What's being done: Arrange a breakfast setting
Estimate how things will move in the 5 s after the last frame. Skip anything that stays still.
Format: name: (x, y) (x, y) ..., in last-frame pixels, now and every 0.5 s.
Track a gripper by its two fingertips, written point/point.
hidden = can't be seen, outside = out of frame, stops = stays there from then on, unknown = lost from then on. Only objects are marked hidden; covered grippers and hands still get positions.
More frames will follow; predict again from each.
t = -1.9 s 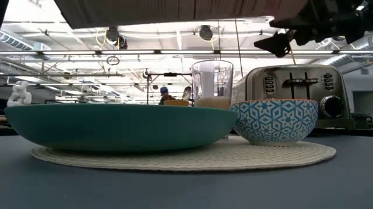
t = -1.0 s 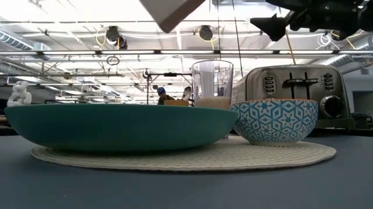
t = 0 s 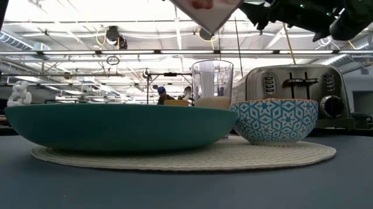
pink cereal bag: (207, 5) (205, 5) (171, 3) (138, 14) (126, 33) (117, 41) (110, 46) (110, 55) stops
robot's left gripper: outside outside outside (110, 13)/(114, 7) (106, 54)/(111, 49) (100, 64)/(105, 59) (92, 71)/(98, 68) (92, 80)/(98, 76) stops
robot's right gripper: outside/(236, 4) outside/(227, 1) outside/(225, 7) outside/(224, 11) outside/(224, 12) outside/(224, 12) (229, 0)/(223, 17) (228, 6)/(222, 23) (228, 6)/(222, 23) outside/(219, 11) (169, 1)/(176, 8)

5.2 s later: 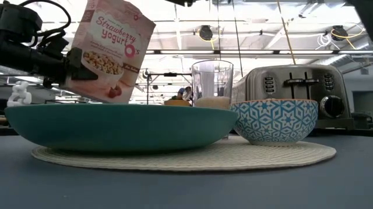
pink cereal bag: (109, 55) (109, 55) (114, 56) (115, 57) (115, 57) (115, 57) (116, 57) (116, 57) (117, 57) (118, 61) (122, 64)
robot's right gripper: outside (146, 10)/(149, 16) (144, 24)/(146, 32) (141, 27)/(141, 34) (137, 24)/(137, 29) (138, 29)/(138, 32) (138, 30)/(138, 32) (138, 31)/(138, 31) (138, 31)/(138, 31) (139, 37)/(139, 37) (142, 40)/(142, 40)

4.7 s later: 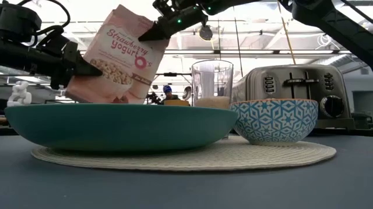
pink cereal bag: (118, 63) (124, 65) (131, 68) (137, 69) (133, 69) (124, 70) (121, 77) (121, 78) (120, 79) (116, 80) (104, 81)
robot's right gripper: (139, 37)/(139, 37) (144, 41)/(144, 41) (149, 46)/(149, 46) (150, 45)/(150, 45) (144, 42)/(144, 42) (140, 47)/(140, 47) (138, 52)/(138, 52) (137, 53)/(138, 53) (137, 53)/(137, 53) stops

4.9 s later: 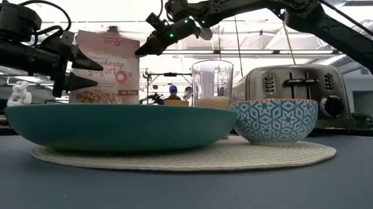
robot's right gripper: (135, 52)/(137, 50) (146, 46)/(148, 44) (173, 20)/(174, 20) outside/(211, 2) outside (239, 7)/(239, 11) (264, 51)/(265, 55) (269, 57)/(270, 62) (268, 56)/(269, 61) (268, 56)/(269, 61) (259, 38)/(261, 44)

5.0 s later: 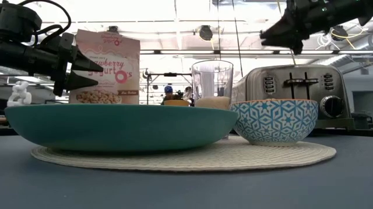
robot's right gripper: (259, 38)/(261, 44) (264, 36)/(269, 39) (275, 41)/(282, 41) (271, 53)/(277, 54) (269, 66)/(276, 66) (271, 67)/(278, 68) (275, 68)/(282, 69) (276, 69)/(283, 70) (275, 78)/(282, 78) (277, 76)/(280, 76) (272, 65)/(276, 65)

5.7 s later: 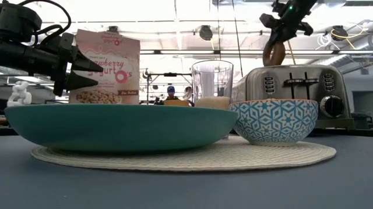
brown bagel: (274, 54) (257, 39) (239, 24) (223, 10) (210, 4) (197, 2) (189, 9) (182, 39) (163, 67) (146, 72) (146, 73)
robot's right gripper: (268, 47)/(271, 47) (253, 32)/(256, 34) (238, 10)/(239, 12) outside outside outside outside (187, 12)/(184, 14) (158, 46)/(155, 44) (147, 56)/(145, 53) (148, 58)/(146, 55)

